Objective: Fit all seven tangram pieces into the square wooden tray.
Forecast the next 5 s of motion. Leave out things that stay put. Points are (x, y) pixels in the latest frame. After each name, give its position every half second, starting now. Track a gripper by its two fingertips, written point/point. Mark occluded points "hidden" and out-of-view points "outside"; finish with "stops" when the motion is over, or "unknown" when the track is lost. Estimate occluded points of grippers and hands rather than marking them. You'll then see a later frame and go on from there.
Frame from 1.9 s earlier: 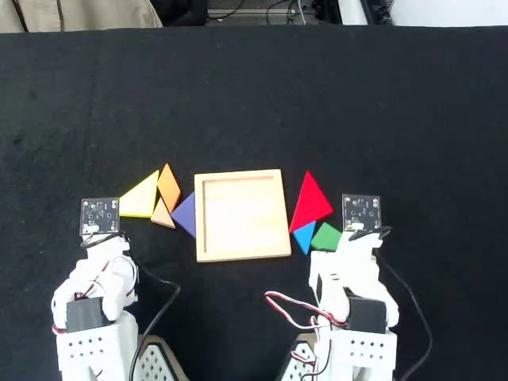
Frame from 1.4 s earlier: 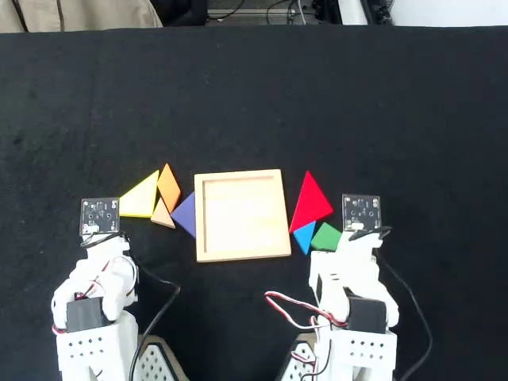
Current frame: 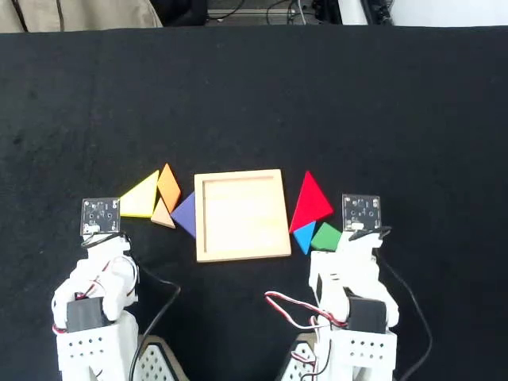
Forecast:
left gripper: (124, 248)/(118, 248) (124, 248)/(118, 248) (118, 221)/(112, 221) (116, 193)/(110, 193) (133, 185)/(127, 184) (140, 186)/(134, 185) (144, 188)/(137, 188) stops
right gripper: (340, 244)/(346, 244) (340, 244)/(346, 244) (334, 218)/(341, 219) (336, 183)/(342, 182) (343, 179)/(349, 178) (332, 176)/(345, 176) (317, 171)/(338, 173) (307, 174)/(333, 177) (301, 183)/(330, 186) (296, 192)/(325, 193) (296, 194)/(324, 193)

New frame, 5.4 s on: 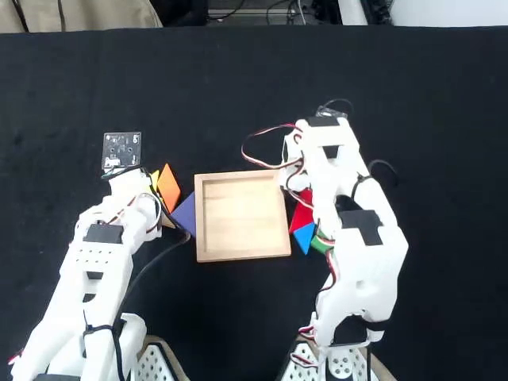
red large triangle: (310, 205) (311, 202) (312, 187) (315, 183) (318, 182) (298, 179) (272, 194) (252, 222) (242, 226) (238, 220) (237, 219)
left gripper: (147, 190)/(141, 190) (147, 190)/(141, 190) (147, 190)/(141, 190) (147, 190)/(141, 190) (147, 190)/(141, 190) (144, 189)/(138, 189) (139, 189)/(133, 189) (134, 190)/(127, 190) stops
right gripper: (296, 194)/(323, 194) (298, 191)/(323, 190) (298, 176)/(321, 175) (300, 174)/(322, 171) (302, 176)/(323, 170) (287, 182)/(305, 167) (267, 203)/(278, 181) (250, 234)/(252, 208) (241, 239)/(240, 210) (238, 233)/(236, 204) (237, 234)/(235, 203)

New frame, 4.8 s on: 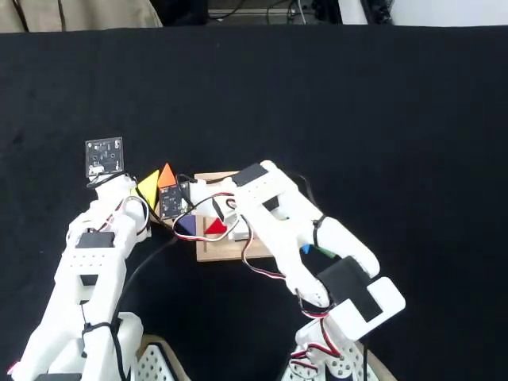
red large triangle: (237, 219) (237, 219) (237, 220) (238, 226) (239, 238) stops
left gripper: (132, 190)/(125, 190) (132, 190)/(125, 190) (132, 190)/(126, 190) (133, 190)/(126, 190) (133, 190)/(126, 190) (132, 188)/(126, 189) (132, 186)/(125, 186) (139, 195)/(130, 189) (148, 207)/(132, 190) (151, 215)/(129, 187) (147, 222)/(128, 185)
right gripper: (237, 232)/(235, 203) (237, 237)/(234, 202) (240, 209)/(240, 192) (240, 208)/(241, 199) (246, 218)/(244, 210) (252, 191)/(255, 184) (287, 174)/(294, 170) (300, 171)/(308, 168) stops

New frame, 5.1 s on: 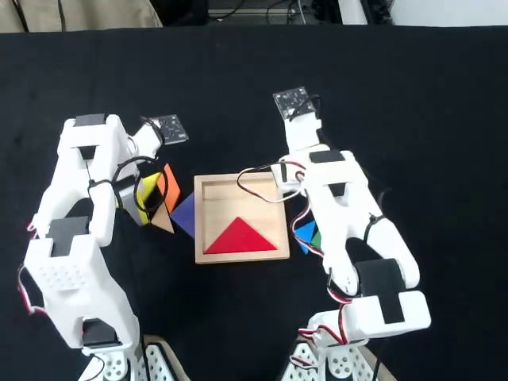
orange parallelogram: (168, 187) (168, 187) (168, 187) (171, 188) (174, 188) (176, 188) stops
left gripper: (146, 223)/(128, 184) (145, 219)/(129, 183) (144, 221)/(129, 183) (143, 208)/(127, 178) (141, 194)/(125, 173) (141, 186)/(124, 169) (142, 199)/(127, 171) (143, 211)/(131, 174) (142, 217)/(133, 175) (137, 199)/(131, 174) (137, 198)/(133, 175)

